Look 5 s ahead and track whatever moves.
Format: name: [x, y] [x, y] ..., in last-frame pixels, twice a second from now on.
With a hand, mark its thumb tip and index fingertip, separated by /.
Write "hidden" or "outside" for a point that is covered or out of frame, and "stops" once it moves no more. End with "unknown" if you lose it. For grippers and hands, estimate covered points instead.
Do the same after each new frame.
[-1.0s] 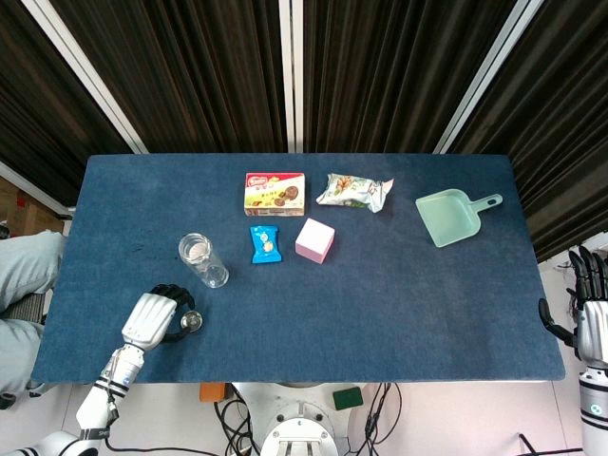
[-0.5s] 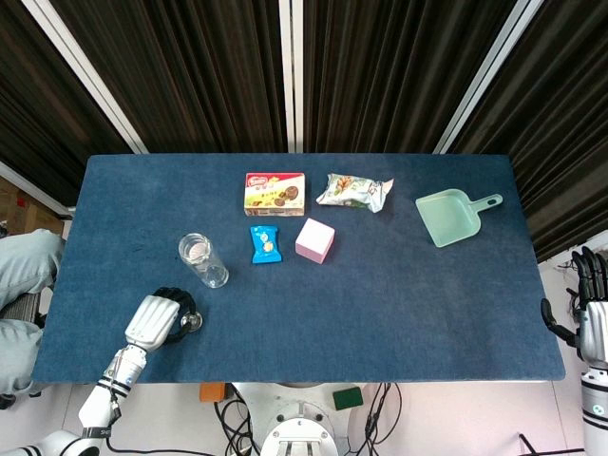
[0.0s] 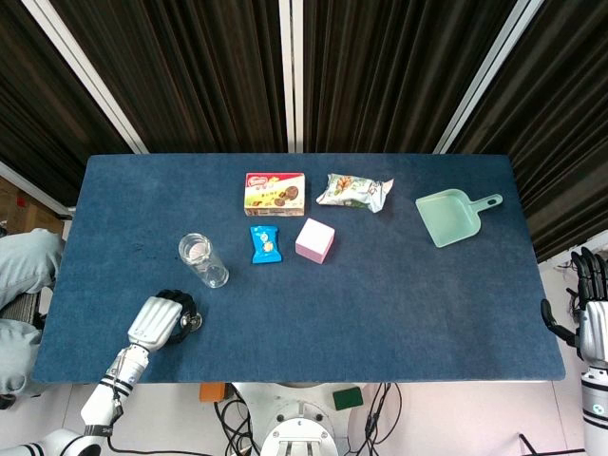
small round metal strainer: [192, 321] [192, 320] [168, 312] [139, 281] [156, 248] [182, 243] [192, 244] stops
left robot hand: [189, 327]/[194, 315] [190, 325]/[194, 315] [166, 317]/[169, 308] [136, 285]/[139, 277] [152, 251]/[155, 244] [180, 246]/[184, 238] [190, 246]/[195, 238] [190, 248]/[194, 240] [192, 248]/[196, 240] [195, 249]/[207, 217] [199, 259]/[211, 214]
right robot hand: [544, 300]/[573, 253] [544, 301]/[573, 253] [546, 301]/[574, 253] [543, 302]/[570, 254] [538, 305]/[562, 257] [536, 308]/[557, 259] [534, 308]/[553, 260] stops

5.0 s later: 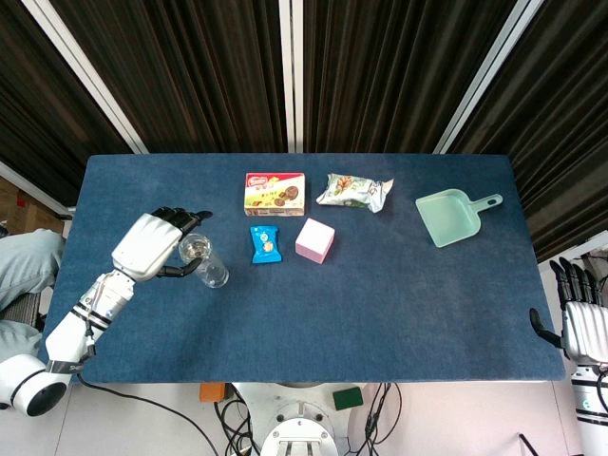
left robot hand: [199, 259]/[211, 214] [207, 277]/[199, 245] [204, 279]/[194, 250] [202, 279]/[192, 252] [207, 280]/[197, 253] [208, 282]/[195, 257] [208, 283]/[193, 258] [207, 283]/[193, 258] [203, 277]/[189, 250] [168, 283]/[152, 244] [124, 303]/[105, 249]

